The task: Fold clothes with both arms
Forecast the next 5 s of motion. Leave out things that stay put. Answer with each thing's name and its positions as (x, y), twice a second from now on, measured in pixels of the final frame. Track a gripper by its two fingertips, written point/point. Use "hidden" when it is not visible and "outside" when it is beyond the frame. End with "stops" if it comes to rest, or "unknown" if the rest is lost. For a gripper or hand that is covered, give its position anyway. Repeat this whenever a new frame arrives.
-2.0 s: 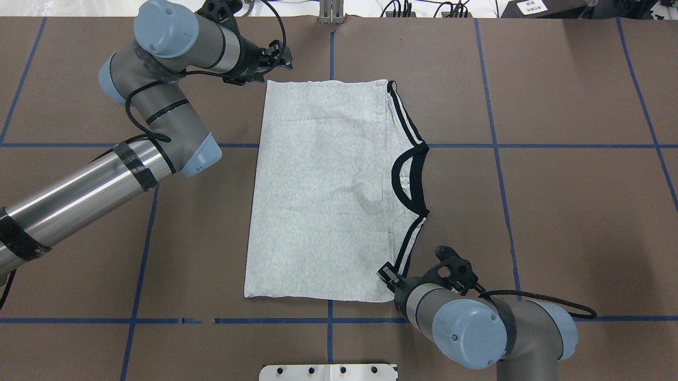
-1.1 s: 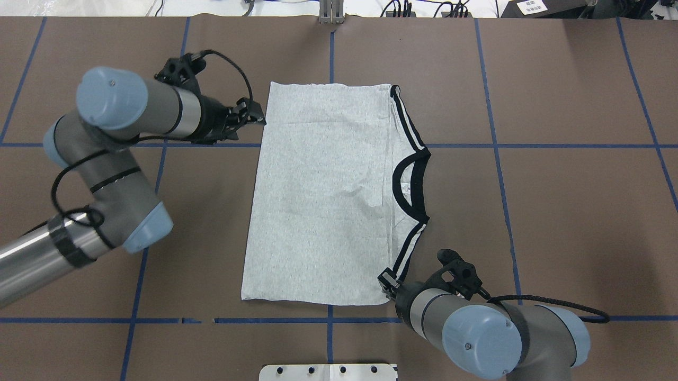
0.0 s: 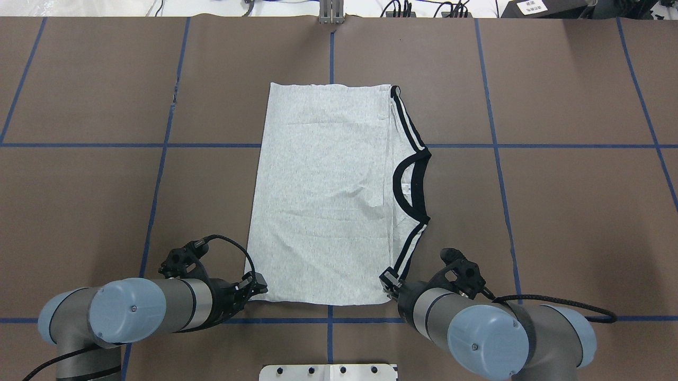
grey T-shirt with black stripes: (333, 195) (333, 195) (333, 195) (333, 195) (333, 195) (333, 195) (333, 194) (335, 192) (337, 190) (337, 187) (335, 177)
robot's left gripper: (243, 304)/(267, 286) (251, 298)/(260, 292) (241, 306)/(265, 289) (239, 304)/(264, 287) (244, 303)/(266, 288) (254, 297)/(263, 291) (263, 294)/(264, 294) (275, 334)/(276, 333) (273, 259)/(274, 258) (261, 177)/(262, 176) (262, 138)/(263, 138)
robot's right gripper: (388, 287)/(389, 288) (387, 286)/(389, 288) (389, 286)/(390, 288) (391, 287)/(392, 288) (391, 287)/(392, 288) (391, 287)/(392, 288) (395, 287)/(397, 289) (409, 294)/(411, 296) (414, 226)/(415, 227) (394, 164)/(396, 165) (380, 132)/(381, 134)

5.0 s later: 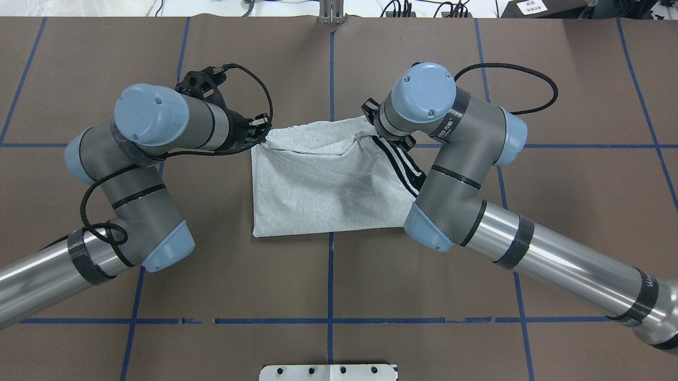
grey T-shirt with black stripes: (335, 178) (331, 166) (329, 161) stops
robot's left gripper: (262, 139)/(263, 139) (255, 123)/(256, 123) (223, 101)/(238, 95) (197, 89)/(231, 80) (165, 74)/(199, 70) (150, 68)/(185, 65) (151, 67)/(186, 64) (151, 67)/(186, 63) (151, 66)/(186, 62) (147, 64)/(182, 61) (103, 42)/(140, 49)
robot's right gripper: (380, 133)/(381, 134) (379, 119)/(382, 121) (398, 86)/(421, 101) (431, 70)/(464, 86) (381, 107)/(402, 119) (325, 144)/(325, 144) (295, 157)/(295, 157) (322, 127)/(322, 127) (366, 81)/(366, 81) (404, 56)/(404, 56) (515, 49)/(515, 49)

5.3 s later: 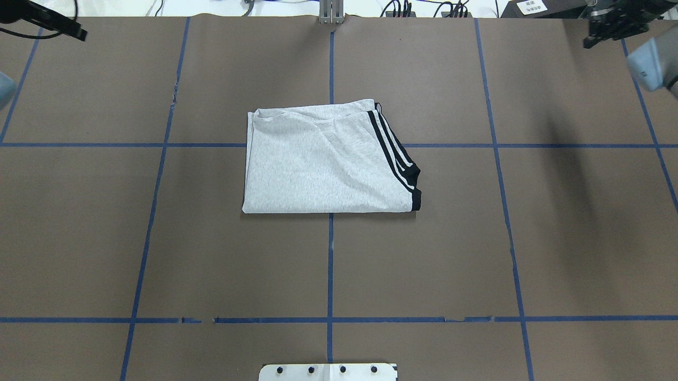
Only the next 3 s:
robot's left gripper: (46, 24)/(84, 38) outside outside outside outside outside outside
robot's right gripper: (584, 46)/(584, 46) (675, 43)/outside outside (671, 90)/outside (659, 114)/outside (664, 120)/outside (665, 122)/outside

